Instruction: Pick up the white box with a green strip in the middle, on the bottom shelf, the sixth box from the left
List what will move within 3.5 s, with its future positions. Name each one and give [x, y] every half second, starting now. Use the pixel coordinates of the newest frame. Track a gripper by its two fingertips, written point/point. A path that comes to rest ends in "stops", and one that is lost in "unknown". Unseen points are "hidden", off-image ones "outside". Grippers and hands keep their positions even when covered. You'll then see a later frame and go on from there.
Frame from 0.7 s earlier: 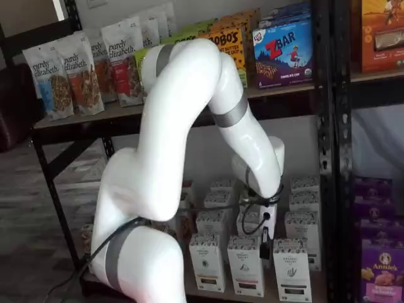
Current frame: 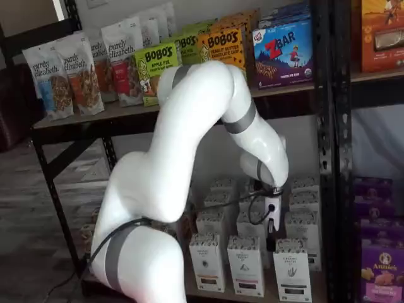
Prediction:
white box with green strip: [292, 271] [292, 271] [292, 271] [292, 271] [292, 271] [291, 273] [287, 281] [282, 289]
gripper: [271, 247]/[273, 227] [275, 251]/[277, 231] [278, 254]/[279, 234] [279, 261]/[280, 241] [280, 263]/[281, 244] [281, 262]/[282, 245] [281, 261]/[281, 248] [273, 276]/[274, 262]

